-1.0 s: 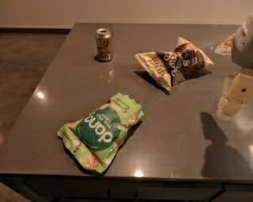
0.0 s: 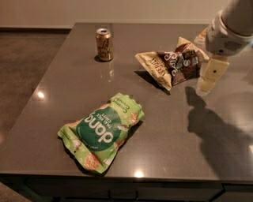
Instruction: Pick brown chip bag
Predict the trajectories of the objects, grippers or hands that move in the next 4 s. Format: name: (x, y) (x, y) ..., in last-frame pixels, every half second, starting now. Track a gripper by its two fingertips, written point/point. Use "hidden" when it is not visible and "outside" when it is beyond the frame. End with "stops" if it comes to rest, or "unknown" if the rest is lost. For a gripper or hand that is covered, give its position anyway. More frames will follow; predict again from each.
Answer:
brown chip bag: (175, 64) (175, 64) (175, 64) (175, 64) (175, 63) (176, 61) (178, 57) (180, 49) (180, 33)
robot gripper: (201, 94)/(196, 41) (193, 85)/(186, 41) (186, 82)/(177, 43) (179, 82)/(171, 43) (175, 80)/(170, 47) (173, 75)/(171, 50) (173, 64)/(173, 48) (175, 52)/(174, 40) (176, 36)/(176, 24)

